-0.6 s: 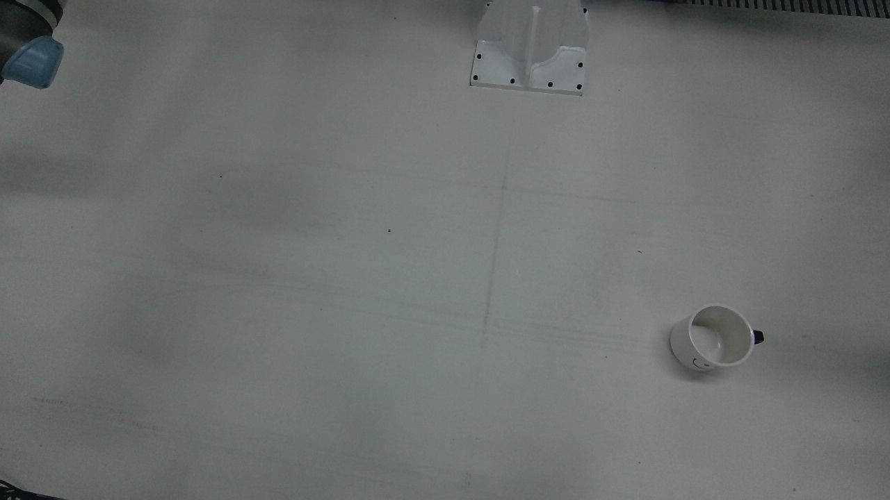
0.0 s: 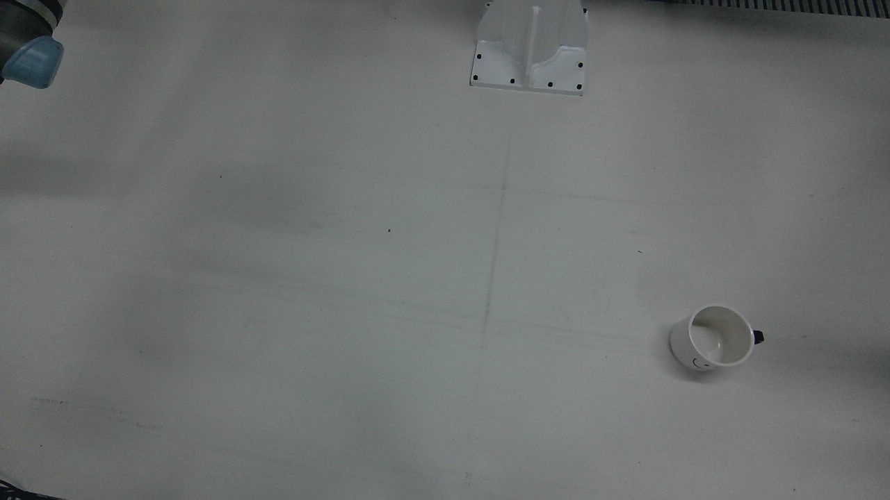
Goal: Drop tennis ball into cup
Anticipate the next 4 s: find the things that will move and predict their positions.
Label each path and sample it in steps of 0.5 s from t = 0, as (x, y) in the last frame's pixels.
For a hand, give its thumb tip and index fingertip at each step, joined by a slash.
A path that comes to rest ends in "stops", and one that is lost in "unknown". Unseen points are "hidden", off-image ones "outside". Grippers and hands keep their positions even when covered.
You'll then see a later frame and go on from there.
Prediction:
yellow tennis ball: hidden hidden hidden hidden (832, 301) (820, 308) (779, 321) (733, 336) (708, 343)
white five-fingered robot hand: outside outside outside outside (791, 254)/(756, 367) (791, 258)/(766, 386) (818, 269)/(808, 420) (851, 281)/(857, 456) (868, 287)/(883, 475)

